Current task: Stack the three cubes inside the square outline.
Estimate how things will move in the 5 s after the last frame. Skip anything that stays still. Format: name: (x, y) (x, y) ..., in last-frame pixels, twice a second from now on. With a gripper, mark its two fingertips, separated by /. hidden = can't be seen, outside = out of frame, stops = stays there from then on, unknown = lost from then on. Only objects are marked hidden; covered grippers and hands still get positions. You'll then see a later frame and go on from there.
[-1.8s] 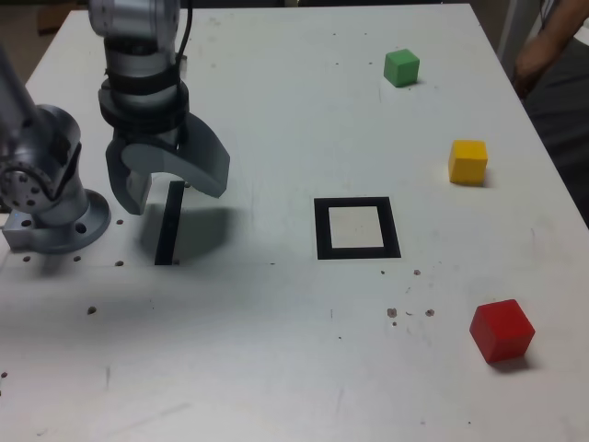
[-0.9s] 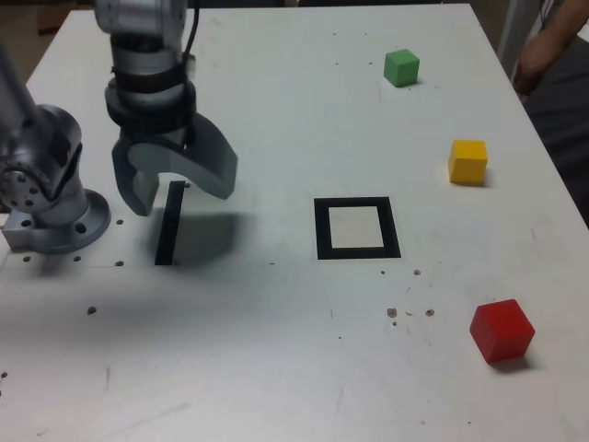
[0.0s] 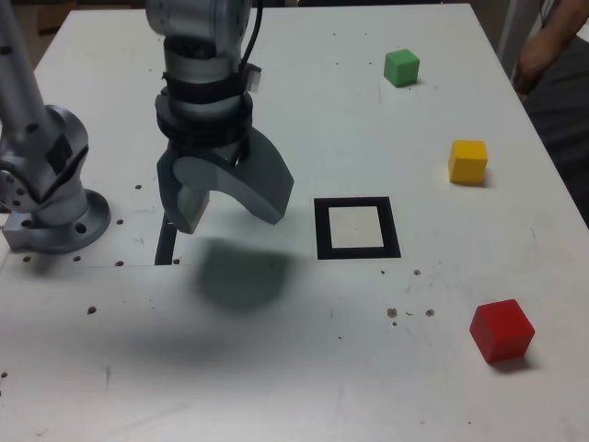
red cube: (502, 331) (502, 331) (502, 331) (502, 331) (502, 331) (502, 331) (502, 331) (496, 331) (481, 322) (452, 289) (414, 256)
gripper: (283, 237)/(199, 219) (310, 226)/(221, 204) (380, 239)/(283, 225) (445, 253)/(347, 247) (502, 291)/(406, 289) (521, 313)/(429, 312) (527, 328)/(447, 327) (482, 332)/(451, 332) (480, 331)/(450, 330) (459, 293)/(427, 288) (403, 217)/(373, 212)

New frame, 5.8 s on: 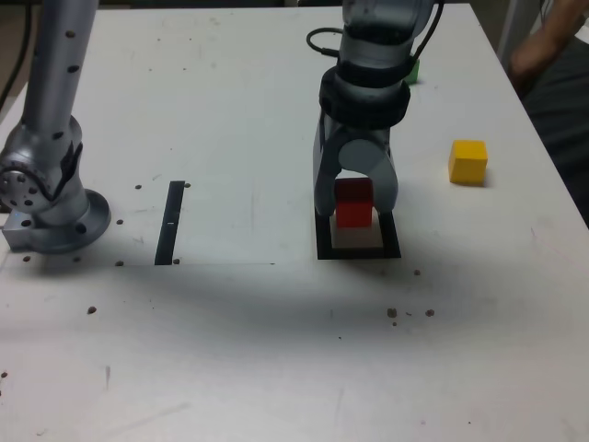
red cube: (353, 203) (354, 202) (357, 214) stops
yellow cube: (467, 162) (467, 162) (467, 162) (467, 162) (467, 162) (467, 162) (467, 162) (467, 162) (466, 162) (456, 160) (440, 156)
gripper: (364, 209)/(338, 206) (365, 206)/(340, 204) (387, 221)/(340, 217) (405, 222)/(329, 214) (395, 157)/(318, 149) (461, 138)/(382, 128) (502, 145)/(425, 133) (505, 165)/(434, 152) (470, 162)/(439, 156) (463, 160)/(438, 154) (455, 157)/(429, 151)

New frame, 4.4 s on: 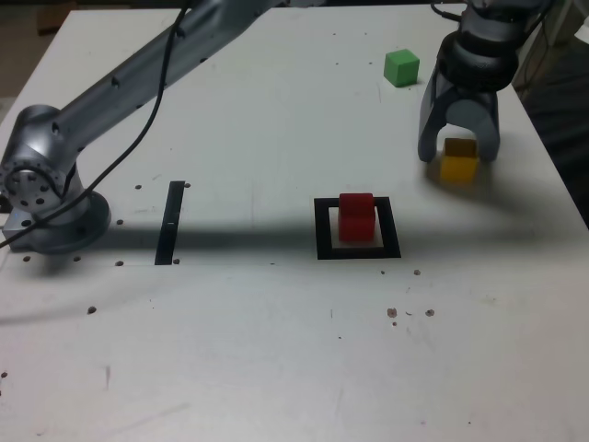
yellow cube: (458, 160) (445, 158) (420, 146) (371, 138) (354, 157) (357, 170) (361, 182) (358, 189) stops
gripper: (464, 160)/(438, 154) (459, 159)/(433, 153) (435, 146)/(408, 140) (380, 132)/(350, 127) (372, 161)/(342, 157) (375, 172)/(345, 169) (379, 180)/(349, 177) (420, 189)/(340, 181) (419, 181)/(336, 174) (416, 137)/(334, 134) (422, 78)/(347, 78)

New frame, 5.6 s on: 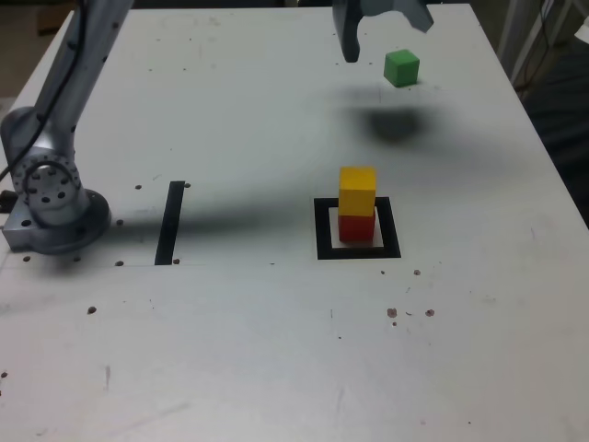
green cube: (401, 68) (401, 68) (401, 68) (401, 68) (401, 68) (394, 61) (387, 53) (379, 46) (369, 73) (359, 100) (356, 129)
gripper: (423, 46)/(356, 50) (432, 38)/(370, 45) (440, 52)/(381, 60) (435, 68)/(384, 76) (407, 74)/(386, 78) (407, 73)/(387, 77) (408, 62)/(386, 64) (393, 54)/(369, 55) (381, 72)/(353, 73) (378, 109)/(347, 109) (378, 138)/(346, 138)

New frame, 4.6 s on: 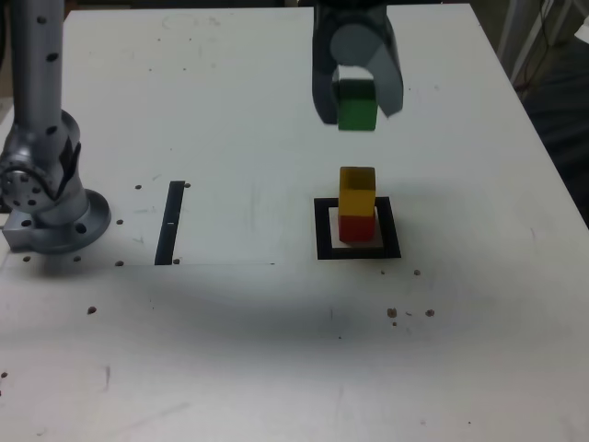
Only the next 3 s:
green cube: (357, 105) (357, 133) (359, 154) (363, 165) stops
gripper: (378, 117)/(347, 117) (377, 142)/(345, 141) (381, 165)/(350, 163) (426, 177)/(343, 173) (423, 156)/(335, 155) (373, 128)/(285, 131) (280, 159)/(197, 156)

